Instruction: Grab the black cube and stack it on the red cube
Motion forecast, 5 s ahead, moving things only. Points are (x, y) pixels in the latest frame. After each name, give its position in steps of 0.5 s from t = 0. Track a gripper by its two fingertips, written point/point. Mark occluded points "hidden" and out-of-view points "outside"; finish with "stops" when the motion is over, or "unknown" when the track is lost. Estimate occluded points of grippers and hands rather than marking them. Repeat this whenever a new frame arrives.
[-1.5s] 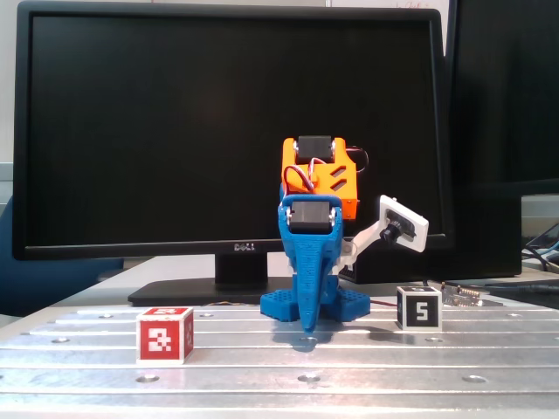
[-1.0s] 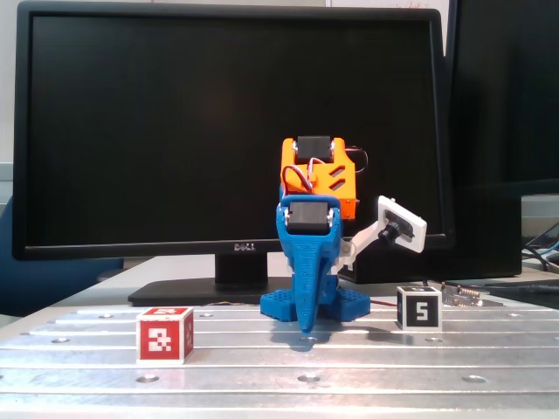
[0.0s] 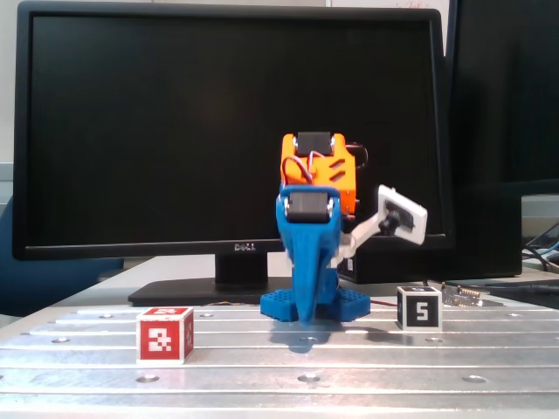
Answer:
blue robot gripper: (305, 324)/(307, 319) (337, 289)/(336, 285) (368, 254)/(365, 250) (393, 245)/(386, 241) (413, 253)/(401, 248) (433, 261)/(416, 256) (437, 264)/(414, 258) (445, 274)/(418, 267) (443, 277)/(416, 270) (441, 280)/(414, 272) (433, 294)/(407, 285)

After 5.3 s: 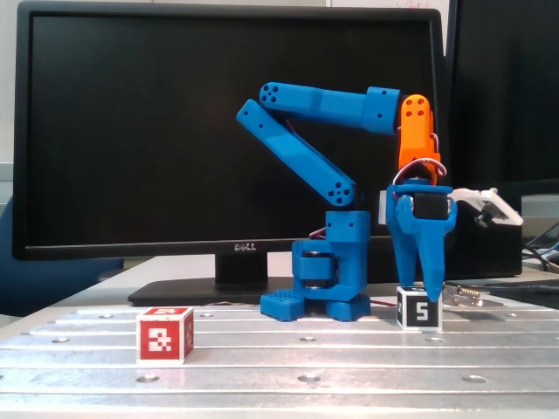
black cube: (419, 309) (419, 309) (419, 309) (419, 309) (419, 309) (419, 309) (418, 308) (418, 306) (429, 285) (420, 253) (408, 240)
blue robot gripper: (434, 301)/(408, 292) (432, 312)/(408, 303) (435, 316)/(410, 306) (436, 319)/(412, 308) (431, 319)/(410, 309) (427, 319)/(409, 309) (425, 319)/(409, 309) (425, 319)/(409, 308) (436, 296)/(418, 286) (428, 264)/(411, 257) (412, 251)/(400, 244)

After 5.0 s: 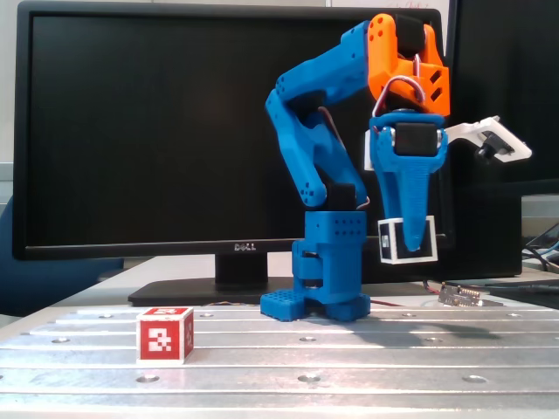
black cube: (408, 240) (385, 250) (274, 252) (221, 257) (182, 263) (159, 271) (159, 279) (164, 283) (165, 283) (165, 287) (166, 289)
blue robot gripper: (412, 251)/(400, 244) (390, 262)/(377, 254) (272, 264)/(276, 256) (214, 270)/(227, 261) (172, 276)/(192, 267) (148, 284)/(171, 274) (147, 293)/(170, 283) (153, 297)/(175, 286) (155, 297)/(175, 287) (156, 302)/(176, 291) (152, 305)/(177, 294)

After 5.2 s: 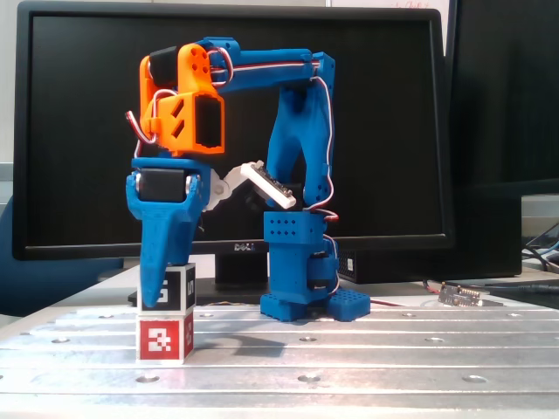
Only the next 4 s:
blue robot gripper: (149, 306)/(177, 294) (143, 283)/(176, 272) (156, 222)/(181, 230) (201, 220)/(215, 219) (262, 233)/(268, 229) (293, 276)/(296, 271) (294, 313)/(296, 308) (296, 327)/(298, 323) (304, 331)/(305, 327)

